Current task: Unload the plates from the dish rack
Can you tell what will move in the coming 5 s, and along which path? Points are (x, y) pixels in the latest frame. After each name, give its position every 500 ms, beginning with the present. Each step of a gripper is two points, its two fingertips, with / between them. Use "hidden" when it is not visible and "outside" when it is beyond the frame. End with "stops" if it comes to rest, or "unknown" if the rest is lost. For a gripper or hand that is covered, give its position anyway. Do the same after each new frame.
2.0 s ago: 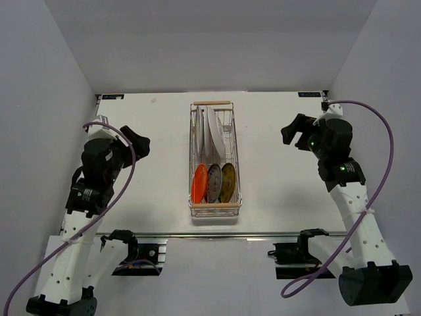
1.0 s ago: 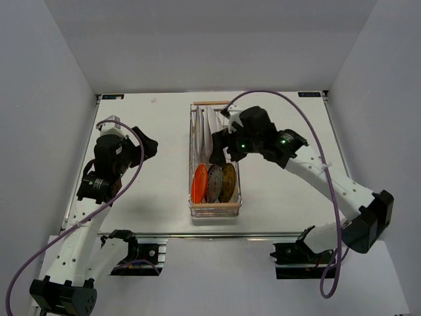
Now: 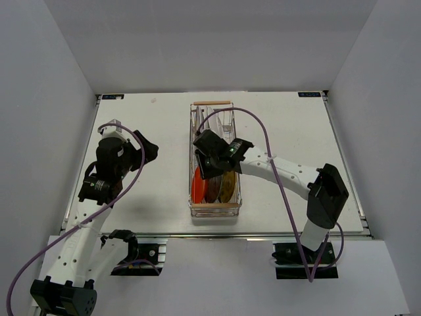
orange plate: (199, 184) (201, 177) (207, 159) (268, 136) (277, 150) (275, 154) (276, 158) stops
robot's right gripper: (201, 176)/(207, 175) (206, 172)/(209, 172) (218, 148)/(220, 148) (284, 131)/(285, 132) (290, 149)/(291, 149) (287, 153)/(288, 154) (285, 154)/(298, 166) (267, 130)/(286, 135) (215, 163)/(235, 157) (209, 173)/(224, 166) (218, 179)/(226, 176)

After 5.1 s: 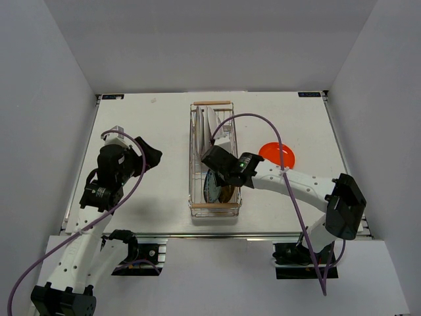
blue patterned plate: (212, 183) (217, 179) (234, 148) (264, 139) (284, 148) (279, 155) (278, 157) (276, 157) (276, 157) hidden (276, 157)
robot's right gripper: (219, 178)/(225, 177) (222, 170)/(225, 169) (233, 144)/(235, 143) (290, 119)/(291, 120) (296, 146)/(297, 146) (290, 150)/(294, 153) (282, 152)/(298, 161) (281, 142)/(300, 147) (236, 159)/(254, 153) (225, 180)/(242, 171) (223, 184)/(240, 174)

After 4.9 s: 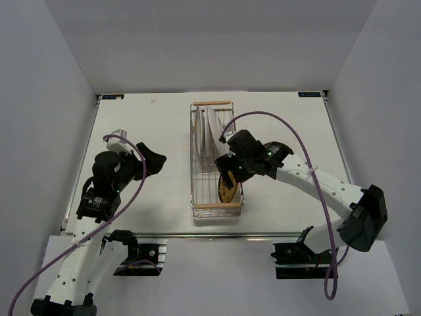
yellow patterned plate: (228, 183) (228, 183) (228, 183) (226, 183) (228, 183) (225, 177) (231, 148) (275, 133) (281, 155) (279, 156) (275, 156)
robot's right gripper: (223, 184)/(240, 174) (221, 180)/(239, 170) (220, 181)/(237, 171) (223, 181)/(234, 175) (230, 179)/(235, 177) (232, 168)/(235, 167) (239, 143)/(241, 143) (289, 130)/(290, 130) (294, 153)/(295, 153) (285, 150)/(299, 157) (276, 154)/(293, 162)

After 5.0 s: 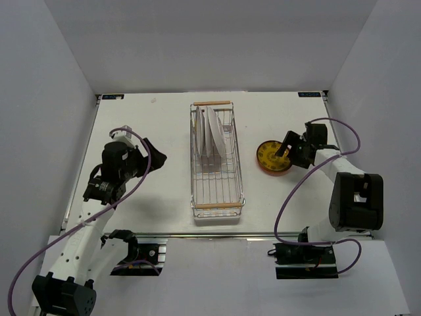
white plate with red markings: (199, 131) (199, 131) (199, 131) (199, 131) (199, 131) (199, 131) (199, 131) (199, 129) (193, 114) (169, 119) (145, 152)
robot's left gripper: (147, 163)/(165, 156) (168, 140)/(185, 137) (182, 115)/(200, 112) (185, 116)/(205, 111) (182, 117)/(202, 112) (190, 119)/(204, 117) (201, 119)/(204, 119) (203, 117)/(204, 117) (197, 103)/(197, 103) (176, 103)/(177, 103) (153, 144)/(154, 144)
robot's right gripper: (276, 154)/(293, 162) (288, 140)/(307, 148) (288, 148)/(307, 156) (288, 149)/(307, 157) (288, 149)/(306, 157) (288, 149)/(306, 157) (289, 151)/(307, 159) stops

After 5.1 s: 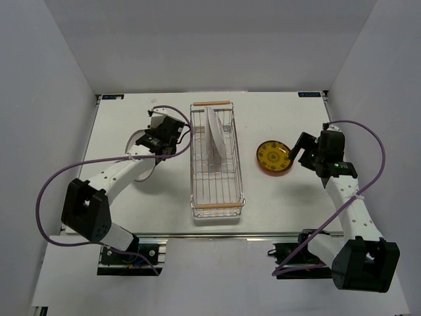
white plate with green rim: (209, 132) (209, 132) (209, 132) (209, 132) (209, 132) (209, 132) (209, 131) (209, 129) (206, 127) (196, 119) (187, 111)
wire dish rack: (216, 160) (216, 160) (216, 160) (216, 160) (216, 160) (216, 160) (216, 160) (210, 159) (205, 159) stops
robot's left gripper: (153, 144)/(154, 144) (155, 143)/(159, 143) (153, 145)/(160, 145) (150, 120)/(173, 117) (181, 127)/(200, 130) (189, 132)/(208, 135) (195, 131)/(210, 134) (205, 130)/(209, 131) (210, 130)/(210, 131) (203, 124)/(203, 124) (191, 107)/(192, 107)

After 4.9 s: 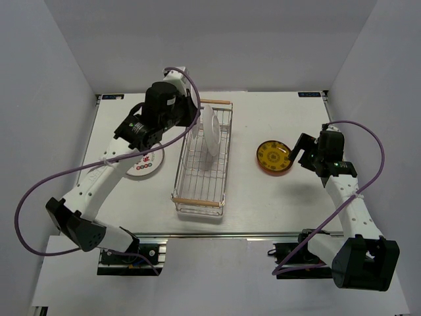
white plate with green rim: (193, 109) (166, 118) (146, 129) (140, 140) (138, 147) (136, 153) stops
robot's left gripper: (197, 111)/(198, 111) (165, 114)/(166, 114) (154, 135)/(155, 135) (153, 140)/(153, 140) (151, 149)/(159, 149) (144, 156)/(161, 153) (147, 159)/(167, 154) (152, 178)/(172, 172) (160, 185)/(180, 179) (163, 187)/(183, 181) (152, 158)/(173, 149)

